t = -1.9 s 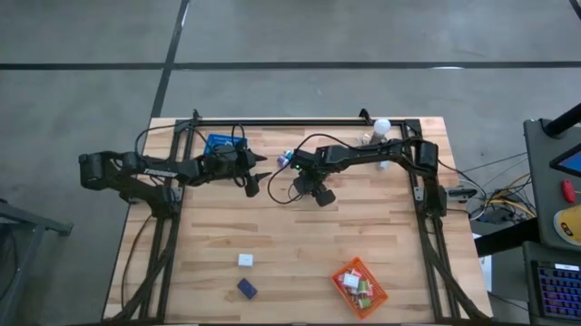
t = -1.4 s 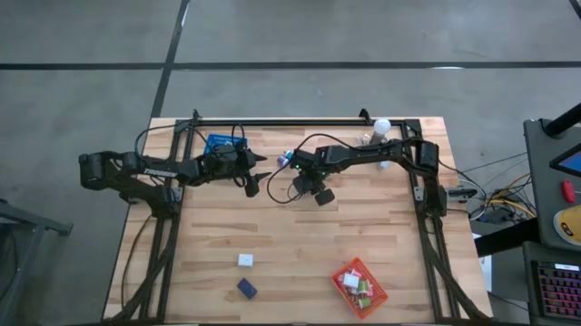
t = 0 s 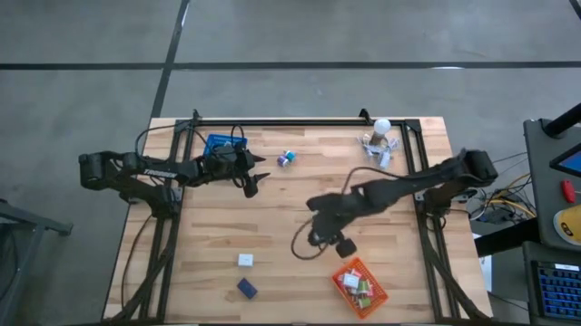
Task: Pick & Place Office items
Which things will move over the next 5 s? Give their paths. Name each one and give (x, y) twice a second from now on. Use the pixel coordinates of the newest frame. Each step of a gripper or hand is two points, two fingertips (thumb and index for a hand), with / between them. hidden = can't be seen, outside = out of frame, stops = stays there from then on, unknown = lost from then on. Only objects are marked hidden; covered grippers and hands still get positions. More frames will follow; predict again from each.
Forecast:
robot's left gripper: (266, 160)/(270, 174) (266, 159)/(270, 173) (266, 159)/(270, 173) (266, 159)/(270, 173) (266, 159)/(270, 173) (266, 160)/(270, 173) (266, 160)/(270, 173) (266, 176)/(267, 190) (261, 206)/(259, 220) (250, 224)/(246, 239) (246, 238)/(242, 252)
robot's right gripper: (314, 244)/(310, 237) (336, 269)/(334, 261) (352, 273)/(351, 265) (356, 271)/(355, 264) (356, 274)/(355, 267) (355, 278)/(353, 263) (333, 241)/(333, 226) (319, 225)/(317, 211) (323, 229)/(320, 215) stops

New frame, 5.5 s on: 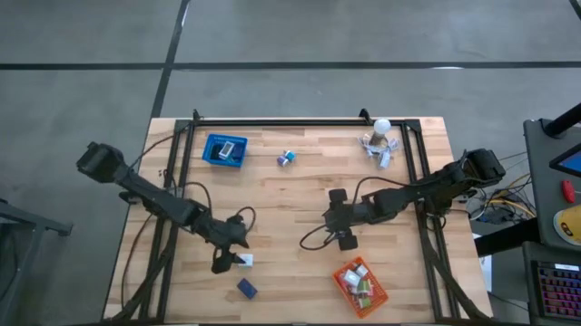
small white box: (245, 260) (245, 260) (245, 260) (246, 260) hidden (279, 258) (309, 264) (330, 271) (348, 288) stops
robot's left gripper: (249, 248)/(245, 263) (250, 255)/(247, 270) (254, 251)/(252, 266) (254, 253)/(253, 263) (263, 255)/(261, 265) (288, 255)/(284, 266) (318, 263)/(311, 274) (339, 273)/(330, 282) (357, 291)/(347, 298) (359, 294)/(348, 300) (363, 291)/(353, 297)
robot's right gripper: (326, 230)/(324, 216) (329, 229)/(326, 216) (329, 229)/(327, 216) (328, 229)/(326, 216) (323, 230)/(320, 216) (310, 203)/(310, 190) (311, 186)/(313, 173) (327, 177)/(330, 164) (334, 175)/(338, 162) stops

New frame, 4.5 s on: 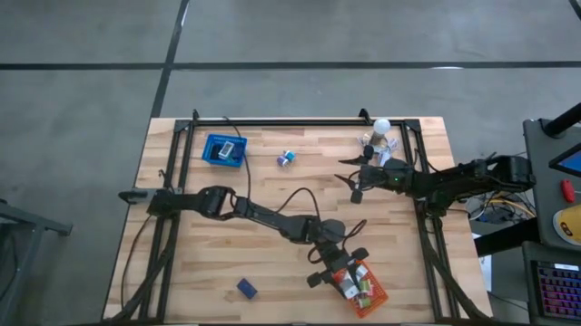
robot's left gripper: (359, 294)/(348, 300) (363, 291)/(353, 297) (362, 291)/(351, 297) (363, 289)/(354, 296) (369, 285)/(354, 297) (360, 258)/(346, 272) (318, 214)/(311, 232) (261, 189)/(262, 207) (252, 185)/(254, 203) stops
robot's right gripper: (334, 174)/(338, 162) (334, 173)/(338, 161) (335, 171)/(339, 159) (335, 171)/(339, 159) (335, 171)/(339, 159) (335, 172)/(339, 160) (331, 176)/(334, 164) (318, 162)/(325, 147) (293, 179)/(297, 161) (287, 165)/(293, 148) (289, 160)/(295, 145)

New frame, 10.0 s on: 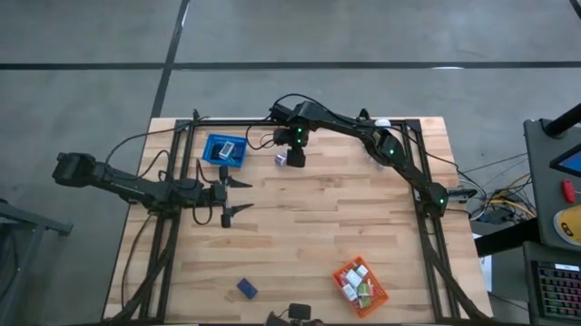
robot's left gripper: (253, 187)/(254, 205) (253, 187)/(254, 205) (254, 187)/(255, 205) (270, 186)/(271, 202) (282, 170)/(284, 185) (292, 161)/(294, 175) (287, 147)/(288, 161) (291, 150)/(291, 163) (292, 148)/(291, 161) (293, 146)/(292, 157) (293, 149)/(293, 150)
robot's right gripper: (293, 158)/(294, 150) (290, 161)/(292, 149) (293, 157)/(296, 147) (273, 148)/(273, 136) (292, 160)/(290, 143) (323, 177)/(323, 161) (331, 185)/(330, 169) stops

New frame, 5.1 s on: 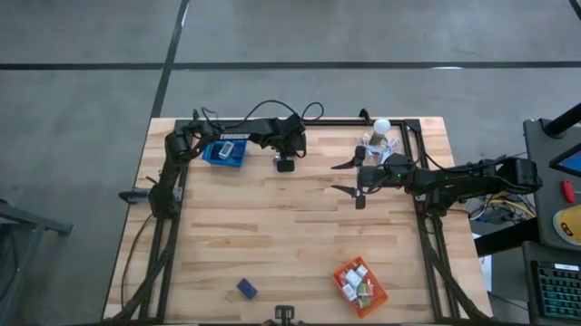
hand on the left: outside outside outside (251, 311)/(261, 291) (254, 304)/(263, 284) (256, 303)/(266, 283) (257, 303)/(269, 284) (258, 303)/(271, 284) (258, 305)/(271, 288) (258, 307)/(271, 291) (258, 309)/(271, 293)
robot's left gripper: (293, 150)/(293, 150) (292, 153)/(292, 153) (292, 139)/(292, 141) (289, 122)/(288, 138) (288, 124)/(288, 138) (290, 126)/(289, 139) (290, 125)/(289, 137) (292, 128)/(290, 137) (292, 130)/(290, 140) (292, 132)/(291, 138) (294, 127)/(293, 133)

